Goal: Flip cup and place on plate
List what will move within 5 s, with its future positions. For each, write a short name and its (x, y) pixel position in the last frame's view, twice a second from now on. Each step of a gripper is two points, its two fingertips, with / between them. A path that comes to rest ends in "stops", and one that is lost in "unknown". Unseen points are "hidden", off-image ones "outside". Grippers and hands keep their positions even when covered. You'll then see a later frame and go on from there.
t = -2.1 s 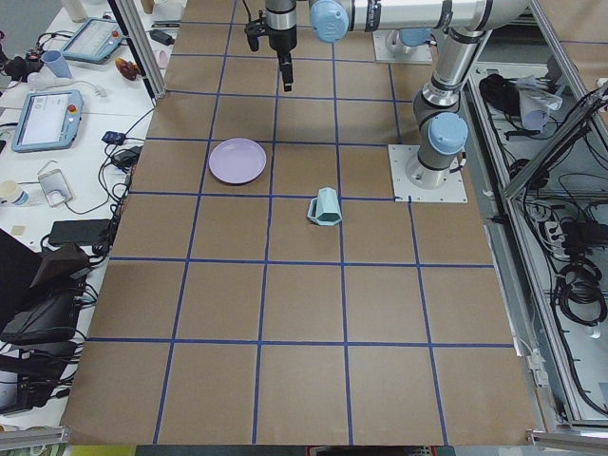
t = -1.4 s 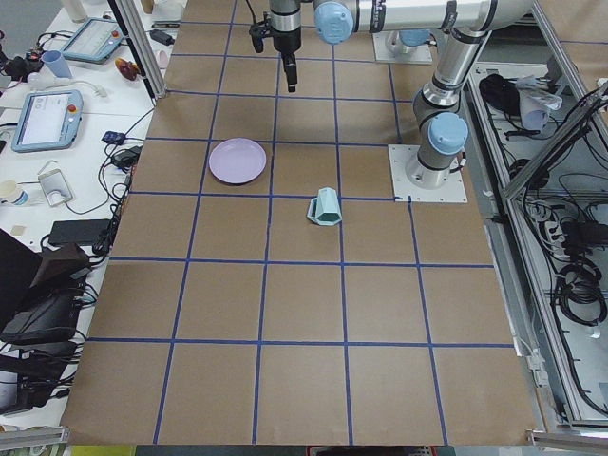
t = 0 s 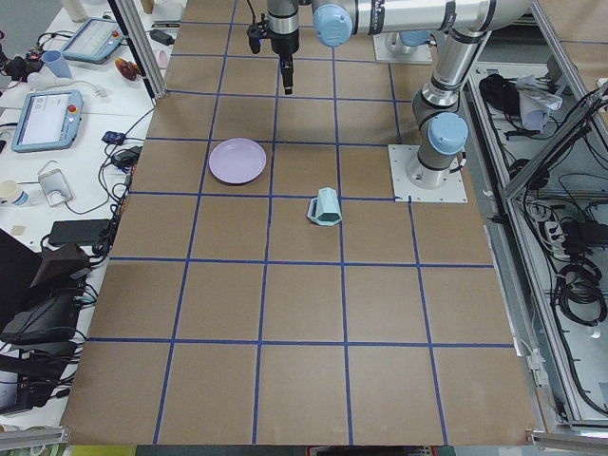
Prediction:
robot's left gripper: (288, 96)/(286, 77) (286, 104)/(283, 84) (286, 131)/(281, 110) (294, 173)/(287, 146) (308, 208)/(301, 180) (317, 218)/(311, 190) (320, 223)/(316, 196) (327, 220)/(321, 193) (328, 219)/(323, 193) (330, 214)/(324, 189) (326, 205)/(324, 196)

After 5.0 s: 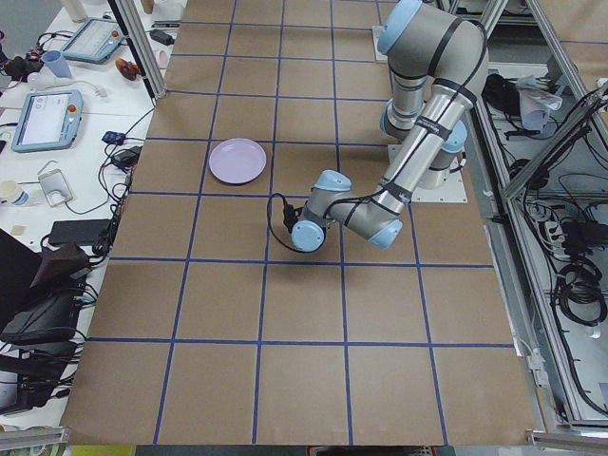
mint green faceted cup: hidden hidden hidden (290, 188) (262, 169) (246, 155) (233, 141) (227, 138) (228, 145) (229, 148) (230, 150)
robot's left gripper: (326, 205)/(324, 197) (318, 202)/(317, 199) (307, 194)/(306, 191) (290, 177)/(289, 174) (262, 159)/(262, 157) (239, 138)/(239, 136) (231, 129)/(232, 127) (231, 136)/(231, 134) (232, 139)/(233, 137) (231, 143)/(232, 142) (231, 147)/(233, 142)

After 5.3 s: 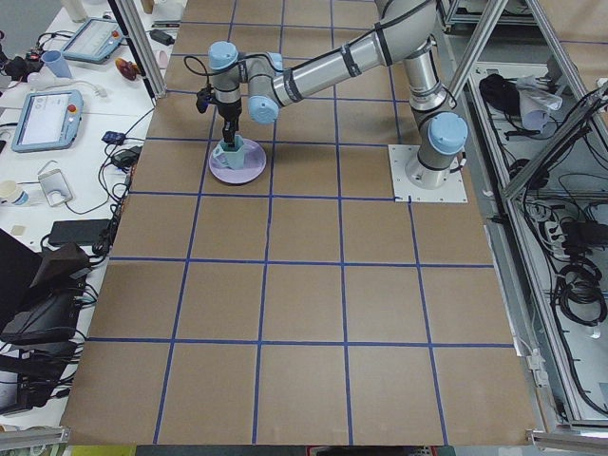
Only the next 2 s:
robot's left gripper: (232, 148)/(235, 135) (233, 140)/(237, 121) (247, 125)/(248, 106) (256, 108)/(256, 87) (263, 96)/(263, 78)

